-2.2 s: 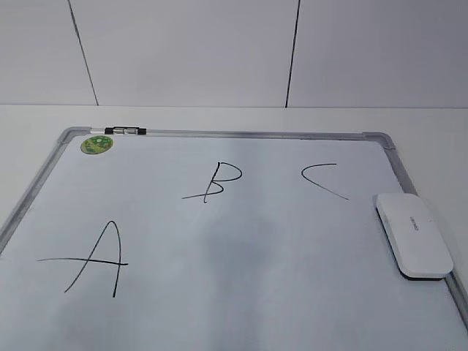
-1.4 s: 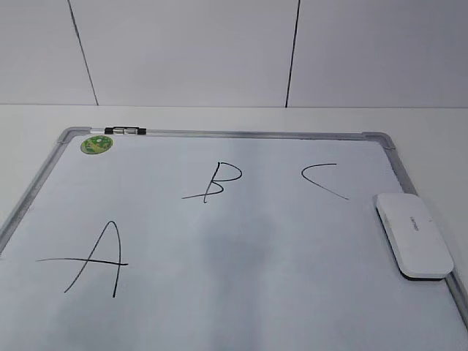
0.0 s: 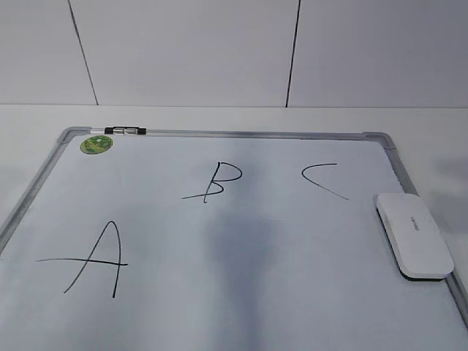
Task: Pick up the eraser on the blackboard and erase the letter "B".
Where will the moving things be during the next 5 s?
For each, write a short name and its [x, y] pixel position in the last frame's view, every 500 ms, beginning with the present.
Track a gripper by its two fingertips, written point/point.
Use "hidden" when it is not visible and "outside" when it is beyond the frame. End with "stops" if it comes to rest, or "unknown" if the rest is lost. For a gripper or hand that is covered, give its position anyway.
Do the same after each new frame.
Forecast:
robot's left gripper: outside outside outside/[19, 183] [2, 195]/[42, 195] [10, 203]/[48, 202] stops
robot's right gripper: outside outside [460, 180]/outside [427, 178]/outside [410, 205]/[456, 205] [389, 195]/[424, 202] [386, 185]/[431, 178] [394, 202]/[440, 195] [385, 217]/[439, 210] [382, 221]/[435, 217] [380, 223]/[431, 219]

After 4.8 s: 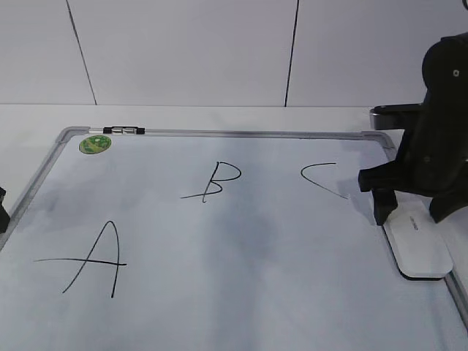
white board eraser: [414, 235] [414, 235] [414, 235] [414, 235] [412, 230] [394, 198] [344, 151] [323, 142] [307, 141] [287, 144] [263, 154]
robot's left gripper: [11, 205]/[48, 205] [11, 205]/[48, 205] [11, 205]/[48, 205] [11, 205]/[48, 205] [11, 205]/[48, 205] [14, 215]/[51, 215] [18, 222]/[54, 220] [19, 221]/[53, 220] [25, 231]/[57, 229] stops
robot's right gripper: [380, 219]/[432, 215] [382, 228]/[432, 225] [384, 231]/[431, 228] [385, 231]/[431, 228] [387, 231]/[431, 228] [366, 193]/[408, 187] [314, 144]/[356, 139] [300, 136]/[341, 133] [285, 134]/[325, 133] [261, 137]/[297, 136] [224, 140]/[256, 130]

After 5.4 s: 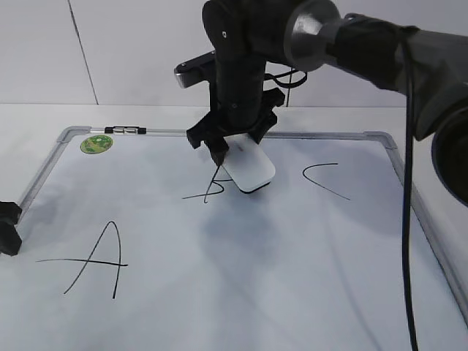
white board eraser: [243, 161] [242, 167] [245, 164] [235, 168] [197, 187] [172, 202] [192, 192] [238, 167] [241, 165] [202, 175] [215, 124]
robot's right gripper: [219, 159]/[248, 142] [223, 163]/[251, 147] [227, 163]/[256, 150] [214, 170]/[243, 160] [176, 189]/[207, 177] [146, 204]/[180, 192] [174, 192]/[205, 177] [229, 164]/[259, 155] [223, 165]/[253, 157] [177, 188]/[208, 176] [194, 124]/[228, 109]

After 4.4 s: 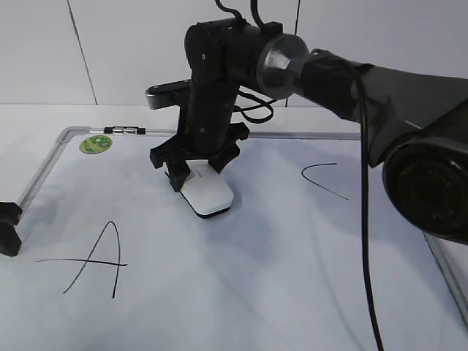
white board eraser: [200, 186] [212, 134] [269, 106] [369, 135] [429, 209] [431, 223] [426, 223] [420, 223] [415, 223] [410, 222] [406, 221]
robot's right gripper: [178, 187]/[209, 175] [192, 143]/[224, 129] [228, 98]/[264, 83] [350, 126]/[394, 116] [398, 200]/[448, 193] [402, 217]/[447, 214] [388, 221]/[430, 219] [392, 215]/[433, 211] [388, 222]/[430, 219] [386, 222]/[429, 219] [376, 213]/[419, 210]

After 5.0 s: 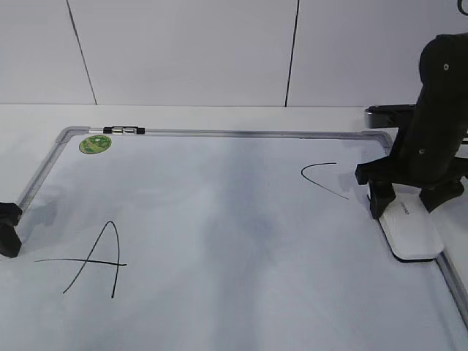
robot's left gripper: [25, 236]/[57, 233] [25, 236]/[56, 234] [25, 236]/[56, 234] [25, 235]/[57, 233] [23, 214]/[54, 213] outside/[34, 132] outside outside outside outside outside
robot's right gripper: [376, 213]/[419, 210] [387, 213]/[430, 207] [382, 216]/[429, 213] [385, 214]/[433, 210] [381, 179]/[429, 176] [383, 120]/[429, 116] [429, 36]/outside outside outside outside outside

